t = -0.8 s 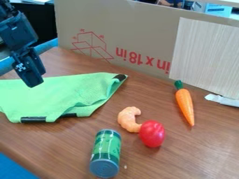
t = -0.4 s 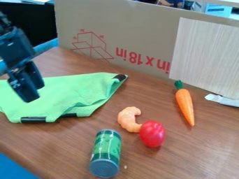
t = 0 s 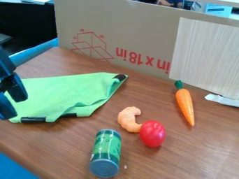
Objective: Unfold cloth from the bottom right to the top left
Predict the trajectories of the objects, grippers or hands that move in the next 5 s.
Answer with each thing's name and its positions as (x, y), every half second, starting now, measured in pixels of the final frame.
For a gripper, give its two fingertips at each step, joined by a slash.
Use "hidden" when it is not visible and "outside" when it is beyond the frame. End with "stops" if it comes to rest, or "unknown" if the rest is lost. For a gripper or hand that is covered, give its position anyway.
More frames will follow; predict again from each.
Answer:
black robot gripper: (10, 117)/(22, 99) (9, 127)/(22, 105) (15, 130)/(26, 107) (19, 132)/(29, 109) (23, 134)/(32, 110) (27, 135)/(36, 112) (35, 129)/(43, 111) (42, 120)/(46, 113) (37, 118)/(40, 114) (34, 99)/(37, 95) (31, 79)/(35, 76)

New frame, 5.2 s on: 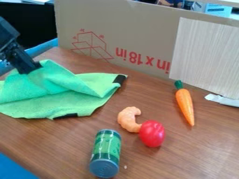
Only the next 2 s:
green cloth: (54, 91) (55, 87) (55, 82) (56, 79) (58, 79)
black robot gripper: (30, 71)/(34, 68) (41, 59)/(45, 56) (52, 48)/(56, 45) (54, 44)/(58, 41) (60, 45)/(63, 42)

